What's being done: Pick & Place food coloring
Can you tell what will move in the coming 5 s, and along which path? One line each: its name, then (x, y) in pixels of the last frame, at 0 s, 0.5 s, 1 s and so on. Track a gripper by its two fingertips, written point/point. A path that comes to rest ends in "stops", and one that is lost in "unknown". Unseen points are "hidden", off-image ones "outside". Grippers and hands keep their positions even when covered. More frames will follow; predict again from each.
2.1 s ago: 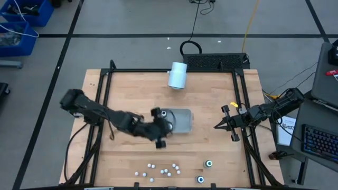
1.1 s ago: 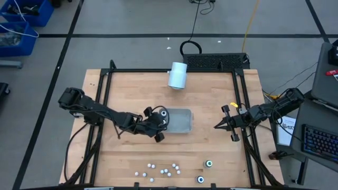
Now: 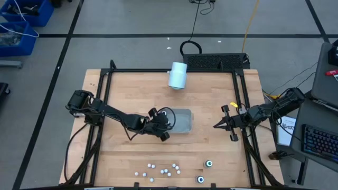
robot's left gripper: (166, 121)/(168, 125) (166, 122)/(167, 126) (163, 121)/(165, 125) (162, 119)/(166, 126) (164, 115)/(167, 124) (150, 127)/(150, 127) (149, 113)/(149, 113) (142, 106)/(142, 106) (140, 98)/(140, 99) (141, 102)/(141, 102) (141, 103)/(141, 104)
robot's right gripper: (214, 126)/(214, 126) (214, 126)/(214, 126) (214, 126)/(214, 126) (214, 126)/(214, 126) (214, 126)/(214, 126) (214, 126)/(214, 126) (212, 124)/(212, 124) (210, 122)/(210, 122) (210, 115)/(210, 115) (201, 127)/(201, 127) (205, 156)/(203, 151)

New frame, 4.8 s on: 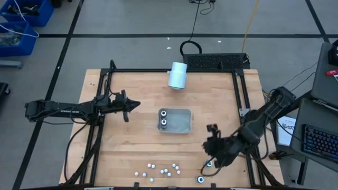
green food coloring bottle: (208, 164) (208, 164) (208, 166) (208, 164) (208, 164) (208, 164) (208, 164) (198, 146) (185, 123) hidden hidden
robot's right gripper: (202, 148)/(202, 147) (208, 159)/(205, 151) (210, 167)/(206, 158) (209, 161)/(206, 151) (211, 169)/(207, 159) (209, 170)/(206, 161) (210, 169)/(206, 161) (208, 167)/(206, 163) (185, 127)/(185, 122) (174, 114)/(174, 110) (169, 114)/(170, 110)

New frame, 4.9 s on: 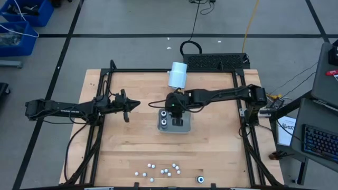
robot's right gripper: (170, 113)/(170, 110) (170, 115)/(170, 112) (169, 116)/(169, 112) (168, 115)/(168, 110) (177, 116)/(177, 107) (204, 148)/(202, 138) (208, 166)/(204, 157) (209, 169)/(205, 160) (206, 168)/(202, 159) (203, 160)/(200, 152) (203, 162)/(200, 153)

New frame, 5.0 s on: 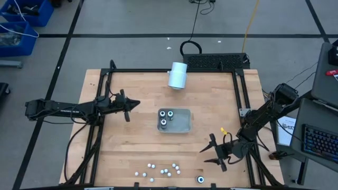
blue food coloring bottle: (200, 179) (200, 179) (200, 179) (200, 179) (199, 179) (199, 178) (195, 170) (183, 155) (175, 135) (172, 126) (172, 123)
robot's right gripper: (203, 162)/(200, 153) (208, 170)/(203, 161) (207, 180)/(200, 168) (203, 186)/(196, 174) (201, 187)/(195, 175) (200, 183)/(197, 177) (196, 174)/(194, 170) (183, 158)/(182, 153) (173, 133)/(173, 129) (169, 127)/(170, 123) (171, 122)/(172, 118)

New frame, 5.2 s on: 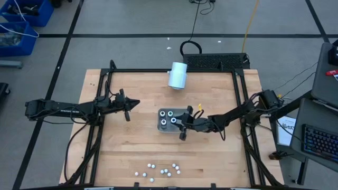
robot's right gripper: (171, 121)/(172, 118) (170, 121)/(171, 117) (170, 122)/(171, 119) (169, 121)/(170, 118) (168, 122)/(169, 119) (168, 123)/(169, 120) (168, 125)/(169, 119) (170, 126)/(172, 119) (190, 126)/(190, 122) (215, 109)/(215, 108) (211, 115)/(211, 114)

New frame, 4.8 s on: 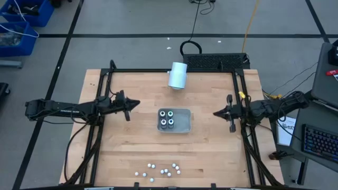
robot's left gripper: (141, 101)/(141, 102) (142, 102)/(142, 102) (147, 117)/(147, 118) (144, 152)/(144, 154) (135, 168)/(135, 176) (138, 171)/(139, 180) (138, 172)/(138, 180) (139, 171)/(139, 179) (137, 169)/(137, 177) (137, 170)/(137, 176) (134, 167)/(134, 170)

